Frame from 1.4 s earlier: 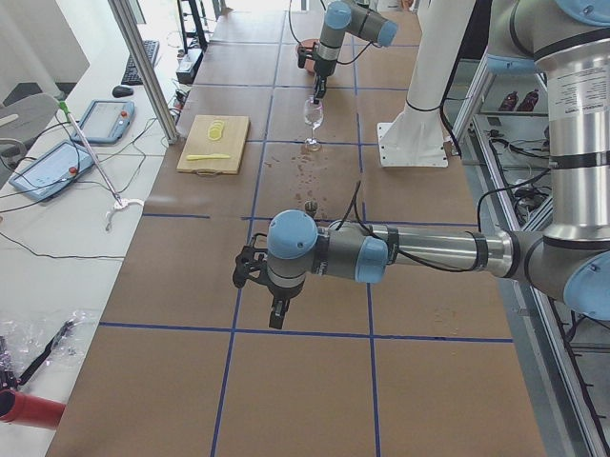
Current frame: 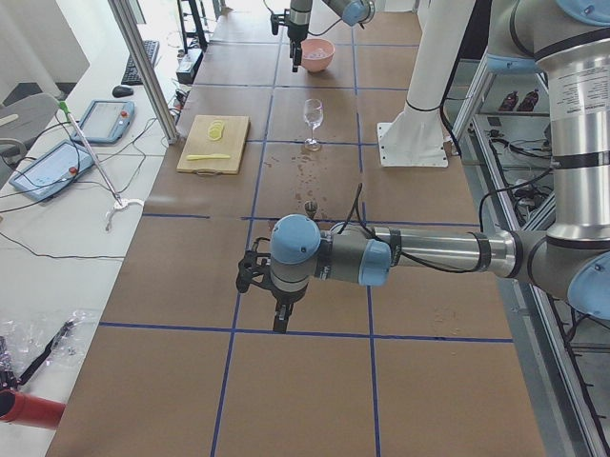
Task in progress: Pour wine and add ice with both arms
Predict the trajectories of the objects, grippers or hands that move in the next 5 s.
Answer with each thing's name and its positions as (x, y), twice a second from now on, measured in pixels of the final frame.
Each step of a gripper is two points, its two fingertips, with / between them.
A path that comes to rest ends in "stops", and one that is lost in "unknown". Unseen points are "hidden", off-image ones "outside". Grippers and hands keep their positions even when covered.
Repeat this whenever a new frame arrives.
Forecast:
robot's left gripper: (282, 325)/(290, 290) (286, 328)/(294, 293) (293, 332)/(300, 297) stops
robot's right gripper: (296, 74)/(294, 61) (283, 39)/(278, 27) (287, 14)/(280, 4) (306, 12)/(303, 2) (320, 13)/(318, 4) (319, 9)/(317, 1) (322, 10)/(320, 2) stops

